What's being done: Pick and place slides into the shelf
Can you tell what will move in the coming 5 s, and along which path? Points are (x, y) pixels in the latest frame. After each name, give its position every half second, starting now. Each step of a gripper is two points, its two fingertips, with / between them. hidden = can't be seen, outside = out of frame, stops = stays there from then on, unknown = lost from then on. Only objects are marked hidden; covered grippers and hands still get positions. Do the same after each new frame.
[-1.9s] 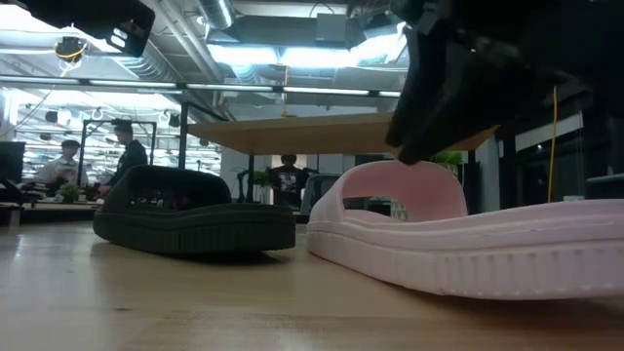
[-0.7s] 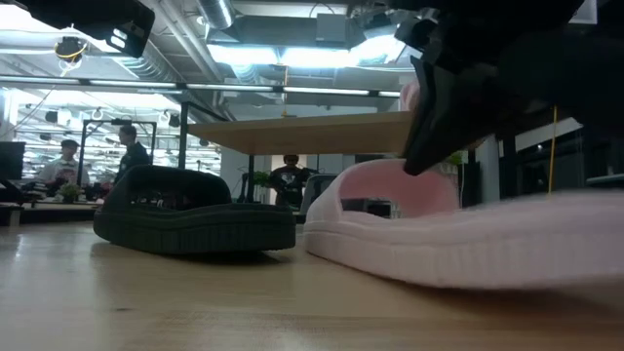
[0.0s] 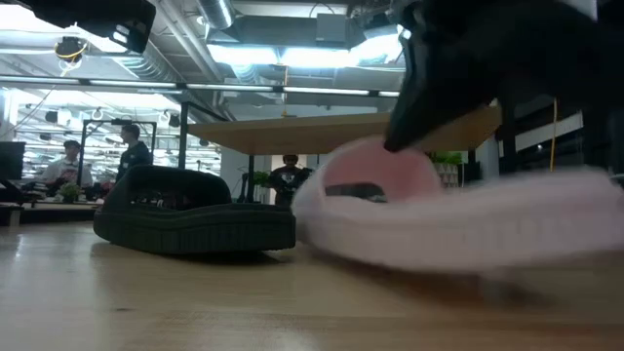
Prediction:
pink slide sandal: (444, 211) (409, 116) (330, 84) (297, 86) (269, 54) (249, 50) (239, 45) (218, 55) (203, 43) (203, 43) (202, 36)
robot's left gripper: (135, 11)/(135, 11) (144, 10)/(128, 3) outside (197, 6)/(185, 2) outside (237, 8)/(228, 9) (239, 10)/(233, 13) (235, 29)/(230, 33) (233, 31)/(231, 33) (231, 28)/(231, 29) (223, 17)/(223, 17)
robot's right gripper: (382, 134)/(382, 134) (352, 78)/(352, 78) (318, 60)/(318, 60) (293, 49)/(293, 49) (273, 24)/(273, 24) (263, 17)/(263, 17) (258, 12)/(258, 12) (248, 1)/(248, 1) outside outside outside

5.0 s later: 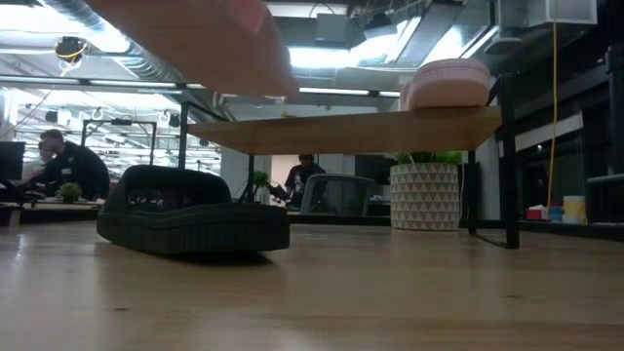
pink slide sandal: (201, 37) (221, 26) (269, 25) (312, 23) (330, 19) (338, 26) (348, 47) (368, 62) (366, 70) (369, 80) (372, 83)
robot's left gripper: (224, 17)/(223, 17) (223, 1)/(223, 1) outside outside outside outside (348, 26)/(348, 26) (360, 47)/(360, 47) (358, 56)/(358, 56) (362, 77)/(362, 77) (368, 76)/(368, 77)
robot's right gripper: outside outside outside (408, 38)/(408, 38) outside outside outside outside outside stops

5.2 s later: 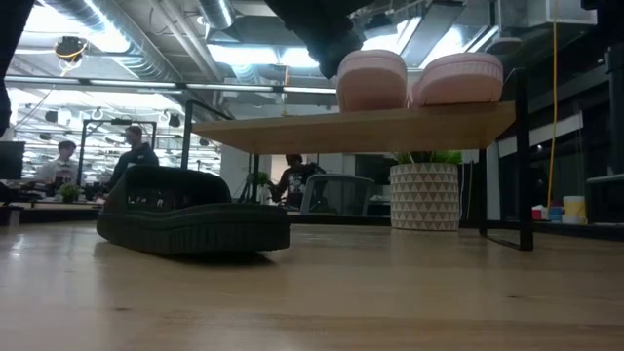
robot's left gripper: (368, 76)/(368, 77) (368, 76)/(368, 77) (368, 75)/(369, 77) (370, 70)/(373, 75) (360, 24)/(363, 30) outside (254, 35)/(255, 36) (199, 25)/(196, 22) (149, 21)/(139, 17) (93, 7)/outside outside

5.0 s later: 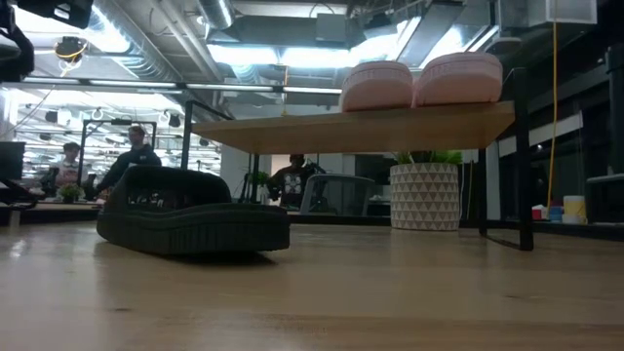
robot's left gripper: outside outside outside outside outside (69, 34)/(47, 23) (103, 82)/(92, 72) (121, 135)/(116, 124) (133, 155)/(130, 145) (135, 178)/(133, 168) (133, 191)/(131, 180)
robot's right gripper: outside outside (215, 37)/(215, 37) (212, 57)/(212, 57) outside outside outside outside outside outside outside

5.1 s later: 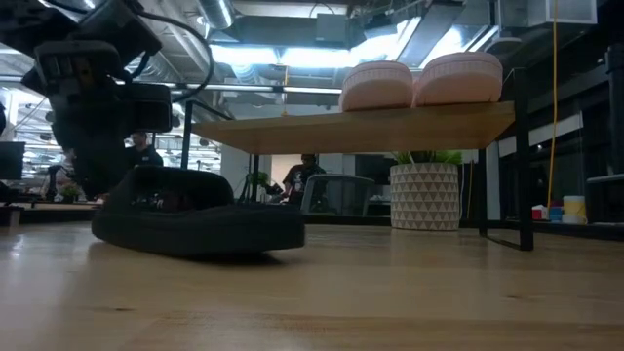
black slide sandal: (195, 215) (211, 216) (219, 212) (227, 211) (237, 207) (250, 179) (259, 127) (264, 91) (272, 69) (281, 47) (282, 41)
robot's left gripper: (131, 195)/(127, 183) (143, 173)/(136, 159) (151, 164)/(145, 149) (158, 165)/(151, 150) (159, 153)/(158, 152) (173, 113)/(173, 112) (167, 74)/(167, 74) (175, 49)/(175, 49) (178, 33)/(178, 33) stops
robot's right gripper: outside outside outside outside outside outside outside outside outside (248, 4)/outside (240, 0)/outside

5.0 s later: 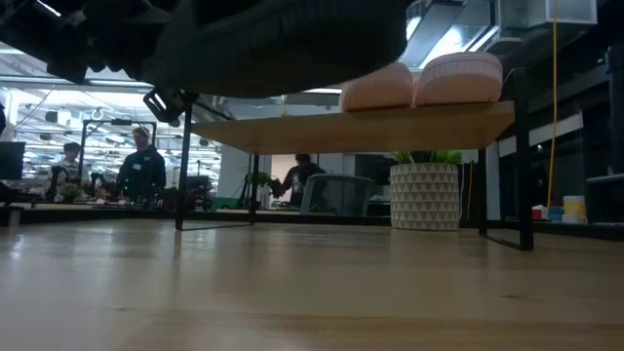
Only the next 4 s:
black slide sandal: (282, 41) (265, 38) (265, 29) (265, 21) (272, 25) (287, 43) (301, 56) (307, 68) (303, 79)
robot's left gripper: (177, 28)/(177, 28) (187, 34)/(176, 18) outside outside outside outside outside outside outside
robot's right gripper: (240, 0)/outside outside outside outside outside (295, 18)/(295, 18) (318, 41)/(318, 41) (318, 48)/(318, 47) (315, 69)/(315, 68)

